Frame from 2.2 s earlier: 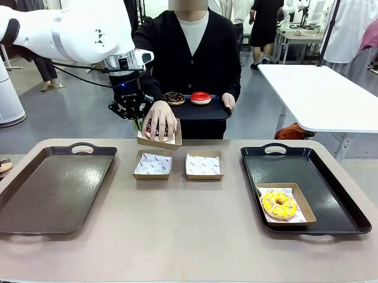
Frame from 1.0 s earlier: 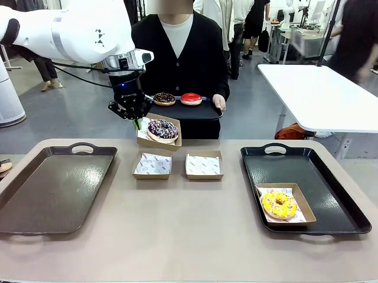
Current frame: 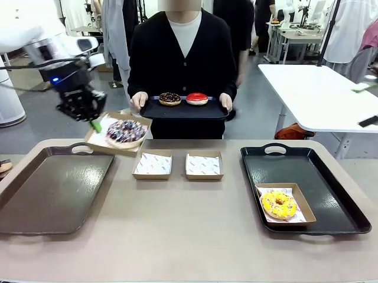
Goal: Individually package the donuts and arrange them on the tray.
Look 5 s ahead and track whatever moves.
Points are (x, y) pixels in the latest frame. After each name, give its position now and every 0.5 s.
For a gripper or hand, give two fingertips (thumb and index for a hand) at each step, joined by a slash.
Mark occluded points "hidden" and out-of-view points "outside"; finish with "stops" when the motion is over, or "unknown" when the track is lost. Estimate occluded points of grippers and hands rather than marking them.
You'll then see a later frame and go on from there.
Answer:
white-striped chocolate donut: (126, 133) (90, 155) (68, 171) (57, 181) (57, 180) (57, 180) (53, 189) (52, 197) (55, 204) stops
paper-lined cardboard box: (118, 134) (80, 155) (57, 171) (47, 182) (47, 181) (47, 181) (43, 189) (43, 198) (46, 204) stops
robot's left gripper: (96, 133)/(96, 133) (56, 158)/(55, 158) (29, 170)/(29, 170) (25, 178)/(25, 178) (26, 178)/(25, 178) (25, 178)/(25, 178) (21, 185)/(20, 185) (23, 194)/(23, 194) (27, 199)/(27, 199) stops
robot's right gripper: (352, 124)/(343, 92) (274, 127)/(254, 107) (249, 145)/(226, 132) (239, 155)/(215, 143) (240, 153)/(217, 141) (241, 153)/(217, 141) (234, 147)/(208, 141) (230, 155)/(204, 151) (231, 159)/(206, 154) stops

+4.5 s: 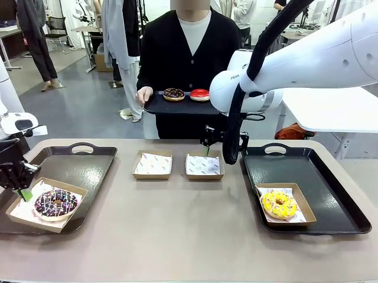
white-striped chocolate donut: (56, 205) (57, 204) (58, 203) (61, 202) (62, 203) (62, 206) stops
paper-lined cardboard box: (47, 205) (48, 204) (49, 204) (51, 203) (53, 204) (54, 206) (56, 208) stops
paper-lined cardboard box: (204, 165) (204, 165) (204, 165) (204, 165) (204, 165) (204, 165) (204, 165) (207, 166) (207, 165) (212, 127) (210, 119)
robot's left gripper: (28, 199)/(27, 199) (28, 199)/(27, 199) (30, 197)/(29, 197) (33, 198)/(32, 198) (33, 199)/(33, 199) (38, 199)/(34, 200) (45, 200)/(33, 201) (51, 196)/(24, 198) (53, 193)/(23, 196) (25, 157)/(9, 173) outside
robot's right gripper: (231, 160)/(206, 155) (232, 159)/(207, 156) (234, 158)/(210, 156) (234, 162)/(210, 160) (234, 163)/(210, 161) (233, 164)/(211, 163) (229, 165)/(214, 164) (222, 166)/(221, 166) (223, 163)/(223, 163) (232, 122)/(231, 122) (230, 114)/(230, 114)

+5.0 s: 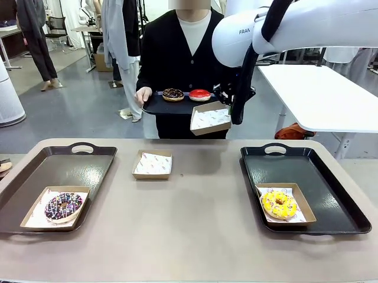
red glazed donut: (200, 96) (200, 95) (199, 95) (197, 96) (195, 96) (195, 99) (202, 112) (204, 117) (204, 117) (204, 117) (226, 120)
chocolate sprinkle donut: (173, 95) (173, 95) (173, 95) (173, 96) (173, 97) (173, 97) (171, 98) (169, 99) (166, 100) (163, 102) (169, 100)
paper-lined cardboard box: (210, 119) (208, 119) (207, 119) (207, 119) (207, 119) (207, 119) (207, 119) (207, 120) (207, 120) (207, 120) (232, 120)
dark blue serving tray: (187, 104) (186, 104) (186, 104) (187, 105) (187, 105) (188, 106) (186, 107) (184, 108) (180, 109) (177, 111) (183, 109)
hand on the left: (145, 101)/(143, 106) (174, 90)/(170, 95) (197, 83)/(192, 86) (201, 87)/(195, 91) (204, 91)/(198, 95) (205, 94)/(198, 100) (198, 93)/(193, 102) (180, 97)/(175, 106) (155, 104)/(149, 110) (138, 109)/(133, 114) (144, 107)/(139, 110)
hand on the right: outside outside outside outside outside outside outside outside outside (215, 107)/(219, 111) (223, 107)/(227, 111)
robot's right gripper: (230, 114)/(230, 114) (226, 113)/(225, 113) (226, 113)/(225, 113) (226, 113)/(225, 113) (226, 113)/(225, 113) (226, 113)/(225, 113) (226, 113)/(225, 113) (226, 113)/(225, 113) (226, 113)/(225, 113) (226, 113)/(225, 113) (248, 113)/(247, 113)

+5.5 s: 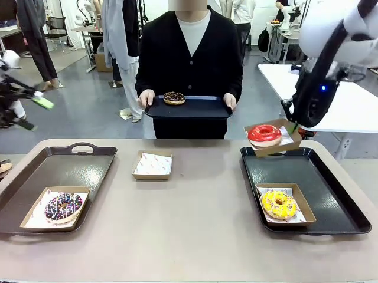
red glazed donut: (265, 136) (270, 148) (274, 157) (274, 156) (274, 156) (274, 156) (274, 156) (273, 157) (272, 157) (271, 161) (269, 161)
paper-lined cardboard box: (273, 137) (277, 149) (281, 159) (281, 157) (281, 157) (281, 157) (281, 158) (280, 158) (279, 159) (278, 162) (275, 161)
robot's left gripper: (47, 109)/(32, 130) (104, 136)/(82, 145) (122, 157)/(99, 160) (137, 165)/(114, 164) (145, 162)/(123, 160) stops
robot's right gripper: (290, 133)/(289, 132) (297, 151)/(297, 151) (298, 155)/(298, 155) (298, 154)/(298, 154) (298, 154)/(298, 154) (298, 154)/(298, 154) (298, 154)/(298, 154) (299, 158)/(298, 158) (295, 157)/(295, 157) (294, 160)/(294, 160) (291, 160)/(291, 160)

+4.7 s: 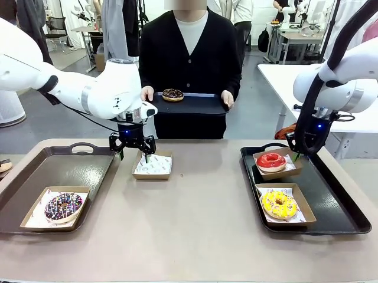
paper-lined cardboard box: (153, 165) (153, 165) (153, 165) (153, 165) (153, 165) (153, 165) (152, 165) (151, 165) (153, 151) (154, 128) (157, 120)
robot's left gripper: (147, 163)/(123, 160) (145, 163)/(122, 161) (145, 162)/(121, 160) (144, 161)/(120, 161) (140, 165)/(124, 164) (140, 166)/(127, 166) (135, 166)/(133, 166) (135, 165)/(135, 165) (136, 147)/(136, 147) (138, 123)/(138, 123) (140, 117)/(140, 117)
robot's right gripper: (293, 161)/(293, 161) (290, 156)/(289, 156) (292, 157)/(292, 157) (290, 156)/(290, 156) (299, 156)/(283, 155) (303, 156)/(280, 154) (305, 155)/(280, 153) (304, 154)/(279, 151) (312, 133)/(292, 121) (377, 145)/(371, 120) outside

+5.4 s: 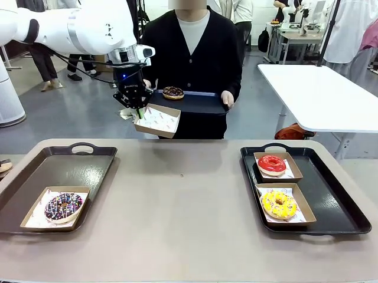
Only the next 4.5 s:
chocolate sprinkle donut: (173, 93) (173, 94) (173, 96) (172, 89) (165, 104) (159, 119) (158, 120) (148, 116) (108, 110) (71, 119)
paper-lined cardboard box: (158, 121) (158, 121) (158, 121) (158, 121) (158, 121) (158, 122) (158, 123) (146, 117) (103, 109) (65, 118)
dark blue serving tray: (187, 103) (188, 104) (188, 106) (187, 105) (186, 105) (186, 106) (182, 108) (180, 109) (179, 109) (191, 107)
hand on the left: (150, 87)/(146, 91) (181, 82)/(180, 87) (185, 97)/(182, 102) (185, 89)/(180, 94) (180, 106)/(173, 112) (178, 104)/(173, 111) (159, 98)/(155, 104) (142, 100)/(139, 107) (138, 103)/(134, 109) (149, 105)/(146, 110)
hand on the right: (226, 104)/(230, 108) (226, 104)/(230, 108) (226, 106)/(230, 110) (225, 106)/(229, 110) (225, 106)/(229, 110) (224, 106)/(228, 110) (221, 107)/(226, 111) (220, 109)/(224, 113) (218, 108)/(222, 112) (229, 104)/(232, 108)
robot's left gripper: (141, 118)/(141, 118) (141, 118)/(141, 118) (141, 118)/(141, 118) (141, 118)/(141, 118) (141, 118)/(141, 118) (141, 118)/(141, 118) (141, 118)/(141, 118) (137, 116)/(137, 116) (84, 103)/(84, 103) (46, 115)/(46, 115)

